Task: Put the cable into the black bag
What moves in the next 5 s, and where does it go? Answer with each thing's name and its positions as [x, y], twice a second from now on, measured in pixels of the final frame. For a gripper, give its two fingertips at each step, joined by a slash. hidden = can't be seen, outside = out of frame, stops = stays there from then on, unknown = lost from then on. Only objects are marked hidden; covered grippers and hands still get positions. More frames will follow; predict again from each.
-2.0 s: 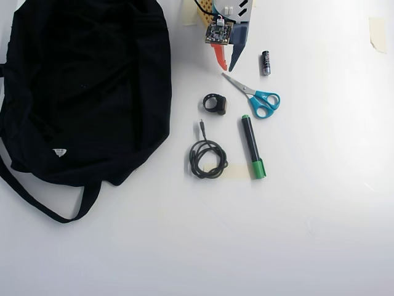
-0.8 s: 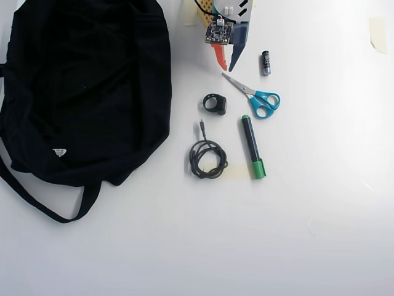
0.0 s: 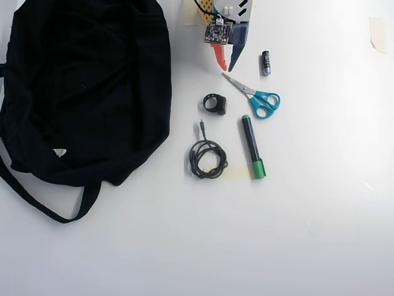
gripper: [230, 69]/[230, 69] [230, 70]/[230, 70] [235, 79]/[235, 79] [243, 104]/[242, 104] [244, 140]/[243, 140] [226, 180]/[226, 180] [219, 180]/[219, 180] [227, 177]/[227, 177] [225, 143]/[225, 143] [231, 128]/[231, 128] [230, 126]/[230, 126]

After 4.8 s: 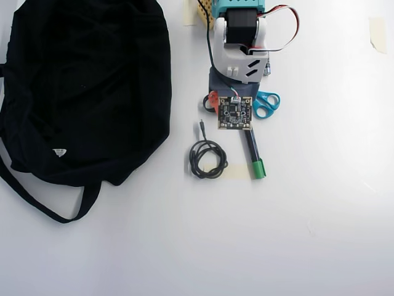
gripper: [230, 126]/[230, 126] [218, 128]/[218, 128] [212, 137]/[212, 137] [206, 144]/[206, 144] [206, 150]/[194, 153] [207, 150]/[185, 158] [209, 158]/[188, 165] [211, 158]/[191, 166] [211, 158]/[191, 165] [210, 165]/[190, 173] [211, 165]/[191, 172]

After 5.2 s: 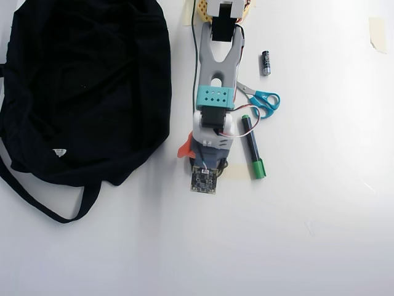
coiled black cable: [208, 156] [215, 157] [222, 158] [224, 157] [217, 155] [196, 144] [158, 121] [120, 78] [90, 59] [84, 53] [84, 52]
gripper: [212, 164]/[193, 172] [212, 164]/[197, 171] [212, 164]/[209, 166] [213, 164]/[211, 165] [212, 158]/[211, 158] [194, 151]/[194, 151] [152, 128]/[152, 128] [114, 80]/[114, 80] [80, 49]/[79, 49] [184, 89]/[166, 89] [218, 82]/[218, 82]

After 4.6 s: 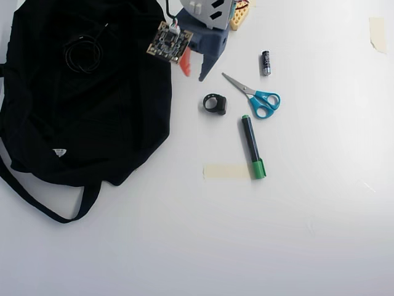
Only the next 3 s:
gripper: [197, 87]/[189, 87] [220, 79]/[220, 79] [229, 67]/[229, 67] stops

